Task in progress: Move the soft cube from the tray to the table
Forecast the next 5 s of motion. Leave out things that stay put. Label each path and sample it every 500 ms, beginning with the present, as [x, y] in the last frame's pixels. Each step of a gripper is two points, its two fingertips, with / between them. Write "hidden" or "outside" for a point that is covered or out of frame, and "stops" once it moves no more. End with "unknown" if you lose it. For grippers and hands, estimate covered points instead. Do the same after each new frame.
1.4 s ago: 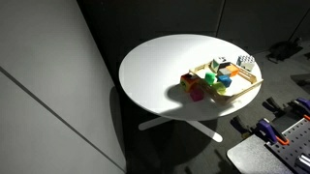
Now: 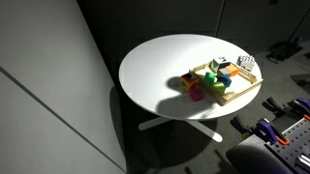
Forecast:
robot gripper: outside outside [231, 34]/[250, 30] [229, 37]/[248, 33] [225, 43]/[244, 39] [221, 48]/[241, 44] [221, 48]/[241, 44] [221, 48]/[241, 44] [221, 48]/[241, 44] [222, 52]/[239, 47] [218, 57]/[234, 53]

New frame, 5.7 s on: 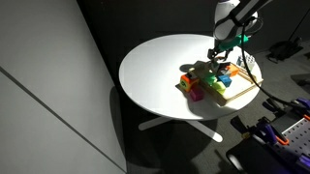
soft picture cube: [220, 65] [220, 65] [221, 62] [224, 58] [229, 54] [234, 50] [239, 50] [236, 56] [240, 61] stops
black-and-white dotted cube: [246, 63] [246, 63] [246, 63] [246, 63] [246, 63] [246, 63] [248, 64] [255, 65] stops
robot gripper: [213, 63]/[225, 59] [214, 62]/[222, 59] [218, 57]/[222, 55] [223, 52]/[226, 51] [228, 48]/[231, 47] [234, 44]/[236, 43] [239, 45]/[242, 43] [236, 49]/[245, 47] [228, 48]/[244, 46] [227, 50]/[244, 46] [228, 52]/[244, 46]

